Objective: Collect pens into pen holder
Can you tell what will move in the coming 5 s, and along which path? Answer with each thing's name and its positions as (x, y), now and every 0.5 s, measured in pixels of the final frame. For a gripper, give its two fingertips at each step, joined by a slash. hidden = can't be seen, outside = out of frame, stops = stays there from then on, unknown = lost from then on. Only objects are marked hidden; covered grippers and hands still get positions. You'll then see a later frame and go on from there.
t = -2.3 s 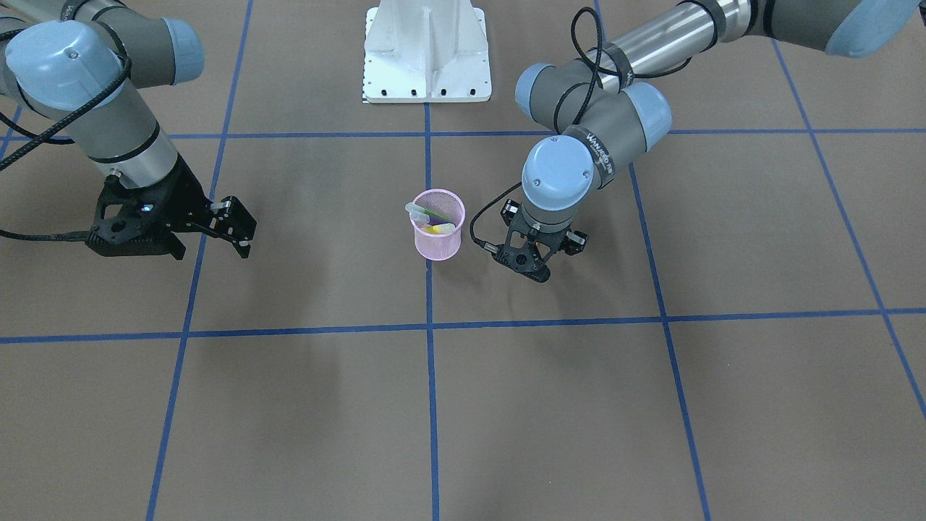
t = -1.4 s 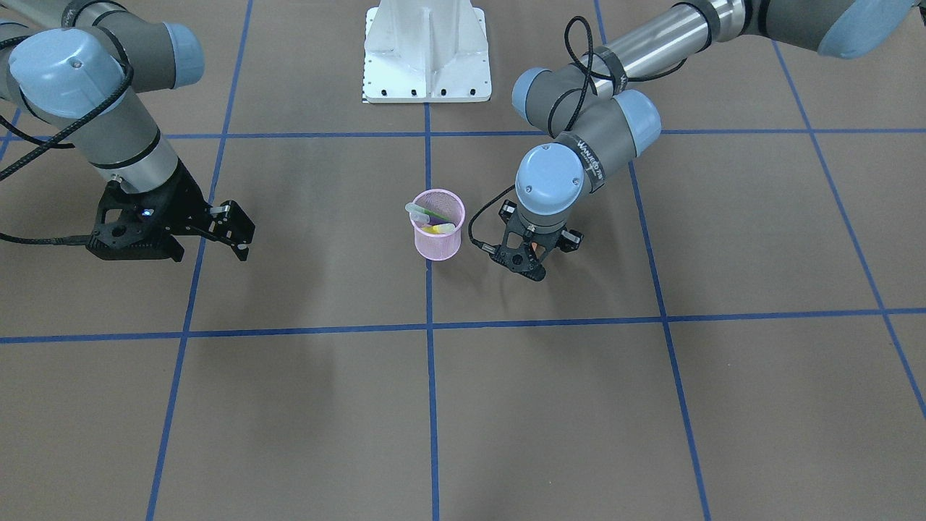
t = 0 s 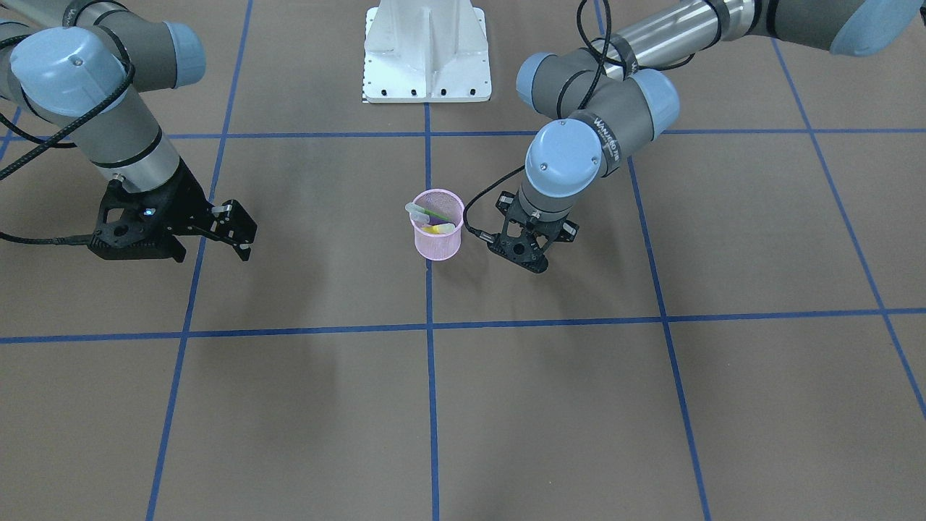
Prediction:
orange highlighter pen: hidden hidden (485, 226) (451, 214) (449, 194) (447, 177) (449, 180) (448, 189) (444, 205) (441, 221) (440, 224)
robot's left gripper: (533, 234)/(525, 230) (509, 230)/(501, 226) (490, 237)/(480, 232) (450, 234)/(440, 229) (459, 219)/(449, 213) (441, 193)/(432, 187) (441, 194)/(432, 188) (444, 199)/(435, 194) (451, 205)/(433, 194) (475, 212)/(432, 186) (578, 241)/(531, 219)
robot's right gripper: (246, 257)/(186, 258) (245, 257)/(185, 259) (244, 258)/(184, 259) (245, 257)/(185, 259) (246, 256)/(186, 258) (247, 256)/(187, 257) (246, 256)/(187, 257) (246, 256)/(186, 257) (246, 255)/(186, 257) (244, 255)/(184, 257) (202, 267)/(140, 267)

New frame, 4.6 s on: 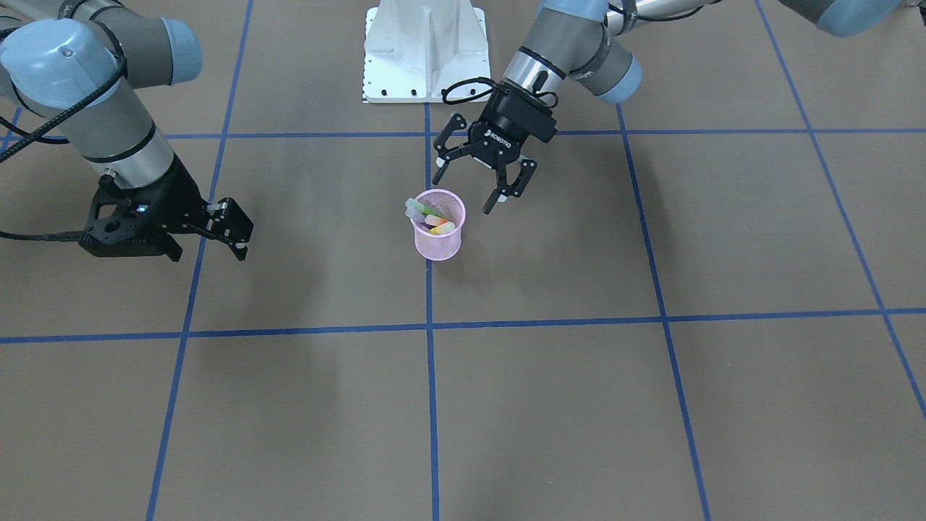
robot's left gripper: (485, 213)/(439, 187) (609, 250)/(563, 229) (803, 277)/(751, 262) (898, 260)/(839, 250) (895, 251)/(839, 243) outside/(877, 237) outside/(882, 227) outside/(881, 218) outside/(896, 222) outside/(923, 216) outside
robot's right gripper: (241, 257)/(181, 258) (183, 270)/(120, 270) (34, 275)/outside outside outside outside outside outside outside outside outside

